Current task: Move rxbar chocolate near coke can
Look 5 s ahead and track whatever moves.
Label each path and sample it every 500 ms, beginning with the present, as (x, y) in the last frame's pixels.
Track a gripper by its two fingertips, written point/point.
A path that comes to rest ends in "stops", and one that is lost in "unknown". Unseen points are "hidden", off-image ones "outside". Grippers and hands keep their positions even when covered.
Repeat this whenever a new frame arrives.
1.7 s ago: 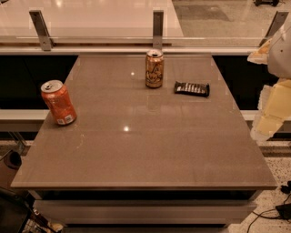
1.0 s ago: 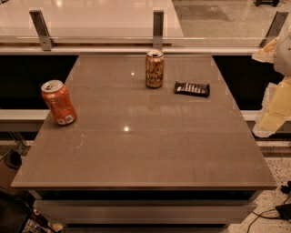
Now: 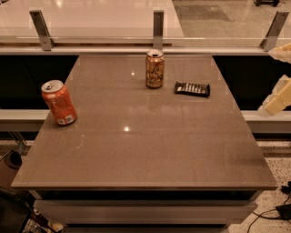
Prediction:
white robot gripper with yellow fingers: (260, 112)/(270, 53) (251, 108)/(262, 56) (241, 104)/(252, 59) (231, 102)/(242, 61) (223, 100)/(234, 62) (218, 99)/(228, 63) (213, 99)/(221, 64) (208, 99)/(214, 66) (203, 101)/(209, 68) (199, 104)/(206, 70) (195, 106)/(204, 72)

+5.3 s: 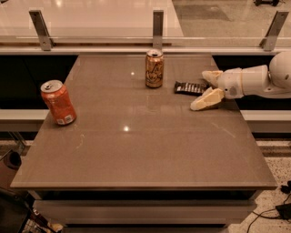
black rxbar chocolate bar: (192, 89) (192, 89) (191, 89) (188, 90) (189, 91) (192, 91) (195, 90) (192, 89) (187, 88) (177, 92) (165, 96)
white robot gripper with yellow fingers: (192, 107)/(203, 74) (190, 107)/(198, 77) (188, 103)/(194, 79) (186, 99)/(190, 83) (186, 96)/(188, 85) (190, 96)/(192, 84) (193, 95)/(196, 82) (191, 94)/(193, 80) (186, 94)/(189, 79) (175, 98)/(179, 81) (162, 103)/(166, 85)

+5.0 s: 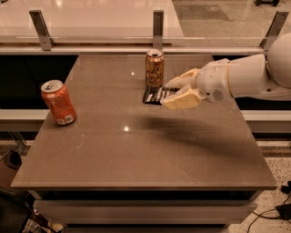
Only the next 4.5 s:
black rxbar chocolate bar: (165, 96) (150, 99) (131, 98) (125, 100) (116, 106) (102, 110) (90, 113) (89, 113) (93, 118) (99, 123)
white robot gripper with yellow fingers: (162, 103)/(166, 85) (147, 105)/(152, 87) (127, 105)/(133, 87) (122, 107)/(128, 90) (112, 112)/(118, 95) (98, 117)/(104, 98) (86, 120)/(91, 101) (85, 120)/(90, 101) (84, 118)/(90, 97) (83, 116)/(91, 92)

